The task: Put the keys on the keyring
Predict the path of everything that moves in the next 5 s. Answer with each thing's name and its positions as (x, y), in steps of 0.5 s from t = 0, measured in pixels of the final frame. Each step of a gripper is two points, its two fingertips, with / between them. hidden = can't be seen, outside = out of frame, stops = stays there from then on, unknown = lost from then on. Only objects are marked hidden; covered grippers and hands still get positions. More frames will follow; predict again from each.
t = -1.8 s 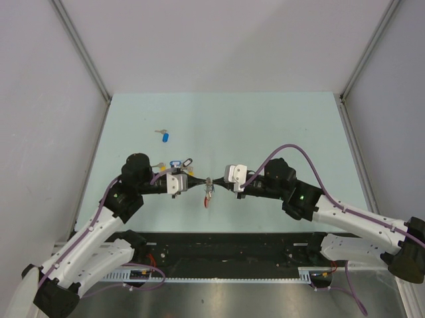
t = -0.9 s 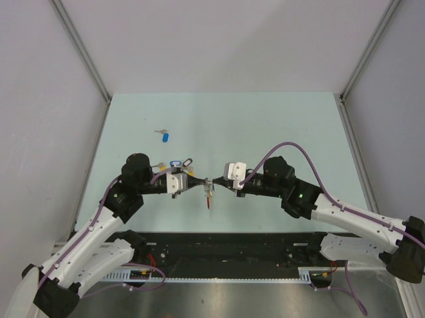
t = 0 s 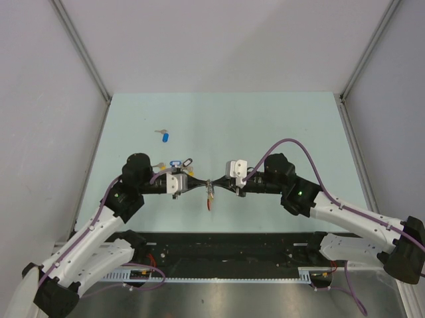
robot's right gripper: (212, 183)/(212, 183) (213, 182)/(213, 182) (213, 181)/(213, 181) (212, 181)/(212, 180) (219, 181)/(220, 176) (217, 185)/(218, 180) stops

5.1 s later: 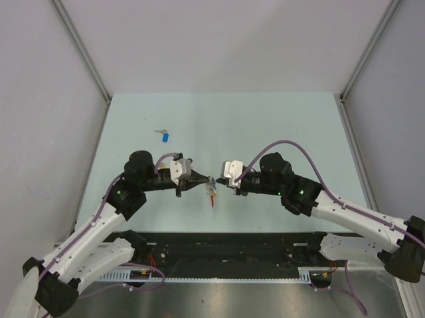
red-handled metal keyring holder with tagged keys: (212, 191) (211, 190) (211, 188) (211, 188) (216, 190) (215, 195) (216, 198) (216, 199) (216, 195) (212, 189) (211, 187)
robot's left gripper: (209, 179)/(209, 179) (209, 178)/(209, 178) (209, 177)/(209, 177) (209, 176)/(209, 176) (207, 175)/(209, 181) (213, 176)/(213, 182) (214, 180)/(215, 185) (215, 185)/(215, 187) (213, 180)/(213, 180) (210, 172)/(210, 172) (207, 171)/(207, 171)

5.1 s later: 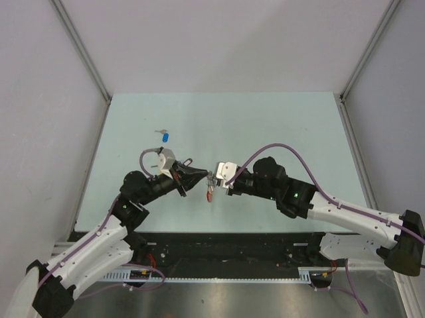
red-handled metal keyring holder with tagged keys: (211, 187) (214, 197) (214, 200) (214, 202) (215, 203) (215, 201) (213, 195) (210, 193) (220, 188) (232, 179) (238, 174)
robot's left gripper: (207, 171)/(207, 171) (201, 168)/(204, 173) (209, 180)/(211, 190) (213, 186)/(214, 191) (214, 190)/(214, 190) (213, 186)/(213, 186) (211, 180)/(211, 180) (209, 175)/(209, 175) (197, 161)/(203, 170) (171, 152)/(192, 167) (157, 154)/(180, 162)
robot's right gripper: (213, 177)/(213, 177) (216, 185)/(216, 185) (217, 187)/(217, 187) (216, 189)/(216, 189) (217, 189)/(217, 189) (220, 187)/(220, 187) (217, 186)/(217, 186) (213, 181)/(213, 181) (218, 177)/(218, 177) (231, 167)/(231, 167) (244, 157)/(244, 157)

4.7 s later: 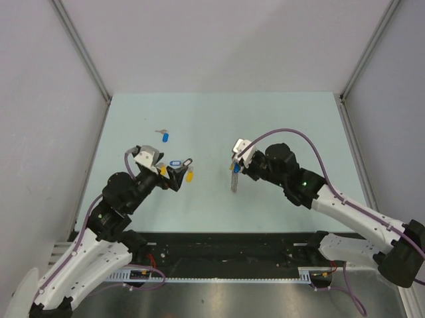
red-handled metal keyring holder with tagged keys: (235, 175) (241, 174) (232, 182) (224, 191) stops
robot's left gripper: (164, 154)/(187, 165) (155, 154)/(178, 162) (151, 154)/(175, 161) (151, 154)/(175, 161) (151, 155)/(175, 161) (151, 155)/(175, 161) (151, 155)/(175, 161) (150, 155)/(174, 162) (150, 156)/(174, 162) (151, 156)/(175, 162) (147, 155)/(171, 161)
robot's right gripper: (238, 161)/(238, 161) (244, 159)/(244, 159) (224, 184)/(224, 184) (221, 204)/(221, 204) (217, 210)/(222, 199) (219, 192)/(233, 181) (221, 190)/(239, 179) (225, 195)/(243, 186) (227, 198)/(242, 190) (227, 196)/(239, 190) (215, 196)/(220, 192)

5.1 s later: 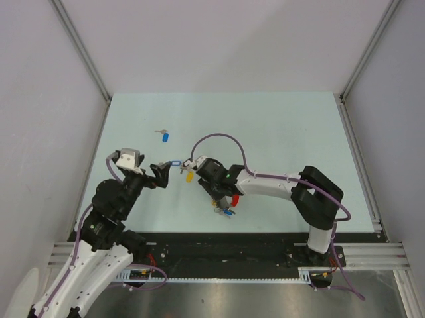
red-handled metal keyring holder with tagged keys: (224, 193) (225, 193) (232, 194) (232, 192) (232, 189) (232, 188) (232, 188) (232, 188) (234, 186) (232, 182) (228, 181)
robot's left gripper: (145, 155)/(169, 161) (141, 155)/(165, 160) (141, 155)/(165, 160) (139, 155)/(164, 159) (140, 155)/(164, 159) (141, 155)/(166, 160) (142, 155)/(166, 160) (142, 155)/(166, 160) (148, 155)/(172, 161) (173, 155)/(192, 171) (199, 155)/(208, 176)
robot's right gripper: (214, 196)/(218, 192) (214, 197)/(218, 193) (223, 192)/(226, 189) (221, 198)/(224, 195) (226, 196)/(226, 196) (228, 192)/(228, 192) (227, 194)/(229, 192) (229, 194)/(229, 194) (228, 184)/(228, 184) (228, 173)/(228, 173) (227, 168)/(227, 168)

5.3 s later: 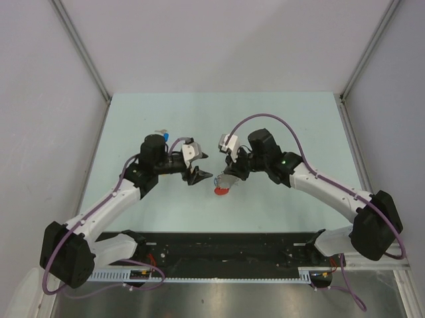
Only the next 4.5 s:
red-handled metal keyring holder with tagged keys: (225, 182) (221, 181) (219, 181) (218, 181) (216, 177) (213, 174) (214, 174) (216, 174) (216, 174) (220, 173)
robot's left gripper: (208, 157)/(212, 174) (211, 160)/(213, 169) (216, 164)/(217, 172) (217, 169)/(217, 170) (213, 167)/(213, 167) (211, 163)/(211, 163) (212, 162)/(212, 162) (211, 163)/(211, 163) (212, 163)/(212, 163) (202, 158)/(208, 165)
robot's right gripper: (225, 171)/(225, 171) (222, 168)/(222, 168) (220, 169)/(220, 169) (219, 170)/(219, 170) (221, 166)/(224, 160) (222, 164)/(226, 159) (215, 160)/(220, 156) (214, 160)/(217, 157) (212, 159)/(213, 159) (220, 160)/(220, 160)

